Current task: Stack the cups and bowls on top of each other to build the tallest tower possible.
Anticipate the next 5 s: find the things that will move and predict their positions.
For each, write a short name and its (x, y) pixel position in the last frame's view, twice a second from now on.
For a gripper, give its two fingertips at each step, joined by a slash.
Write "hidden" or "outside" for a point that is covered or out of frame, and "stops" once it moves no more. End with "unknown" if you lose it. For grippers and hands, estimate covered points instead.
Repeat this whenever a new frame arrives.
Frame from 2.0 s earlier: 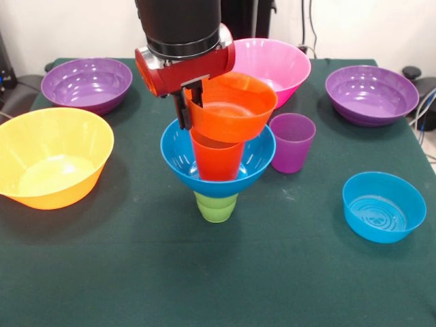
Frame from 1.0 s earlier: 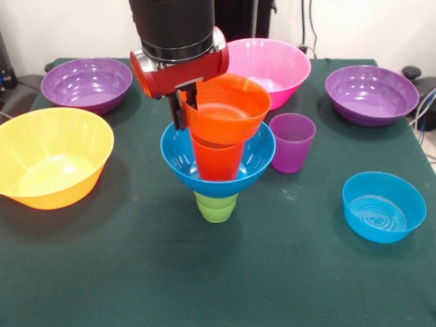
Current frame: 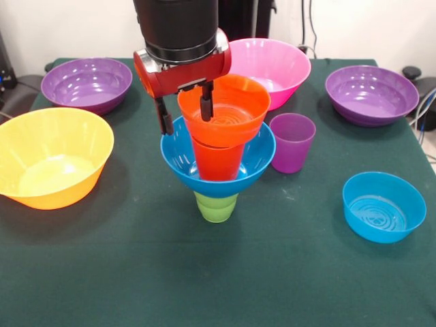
robot gripper: (168, 134)/(207, 121) (166, 133)/(205, 120) (162, 124)/(203, 111) (160, 115)/(201, 102) (162, 114)/(203, 101) (162, 114)/(204, 102) (162, 114)/(204, 102) (163, 115)/(204, 102) (163, 115)/(204, 102) (166, 114)/(201, 103) (174, 111)/(194, 105)

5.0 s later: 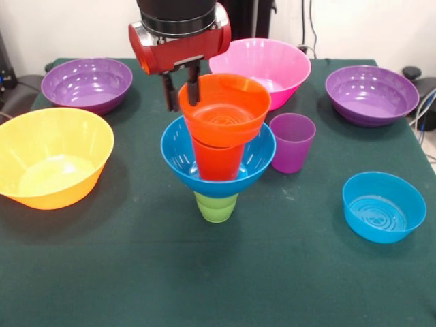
orange bowl: (224, 110) (227, 108) (229, 105) (229, 102) (229, 102) (229, 102) (226, 102) (222, 103) (223, 105) (229, 106) (232, 107)
orange cup: (218, 152) (218, 152) (220, 151) (226, 152) stops
robot gripper: (174, 111)/(194, 105) (178, 109)/(190, 105) (180, 103)/(192, 99) (180, 99)/(192, 96) (180, 99)/(191, 95) (180, 98)/(191, 94) (177, 97)/(189, 94) (174, 99)/(186, 95) (175, 101)/(187, 98) (181, 104)/(193, 101) (183, 108)/(195, 104)

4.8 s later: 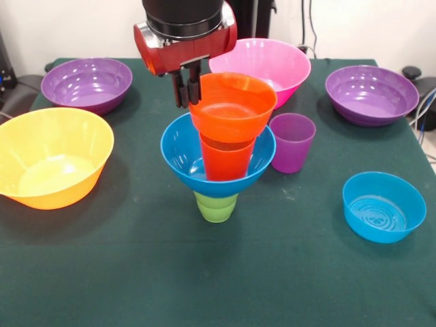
orange bowl: (232, 107) (232, 107) (232, 107) (229, 108) (225, 113) (222, 115) (222, 115) (222, 115) (222, 115) (224, 115) (229, 114)
robot gripper: (183, 108)/(195, 104) (183, 108)/(195, 104) (183, 107)/(195, 104) (179, 108)/(191, 105) (175, 109)/(187, 106) (172, 110)/(185, 106) (172, 110)/(185, 106) (172, 110)/(185, 106) (172, 110)/(185, 106) (175, 109)/(187, 106) (180, 110)/(192, 106)

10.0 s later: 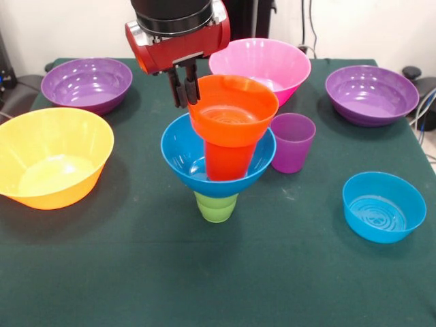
robot gripper: (182, 108)/(193, 104) (183, 108)/(194, 104) (181, 108)/(197, 103) (172, 112)/(206, 100) (168, 113)/(209, 98) (166, 111)/(208, 96) (154, 99)/(198, 86) (123, 78)/(171, 66) (60, 55)/(112, 46) (47, 55)/(99, 48) (45, 56)/(98, 49)

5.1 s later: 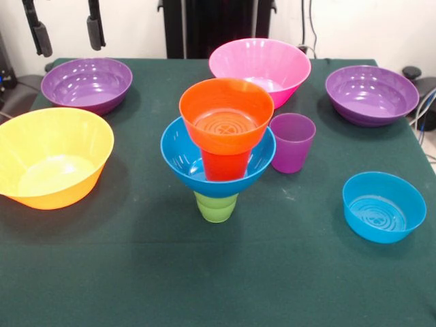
robot gripper: (46, 57)/(98, 50) (50, 58)/(101, 52) (58, 61)/(107, 54) (36, 67)/(86, 61) (26, 88)/(78, 82) (39, 108)/(89, 101) (54, 119)/(102, 112) (59, 121)/(104, 114) (63, 123)/(108, 117) (59, 123)/(103, 117) (46, 119)/(89, 113)

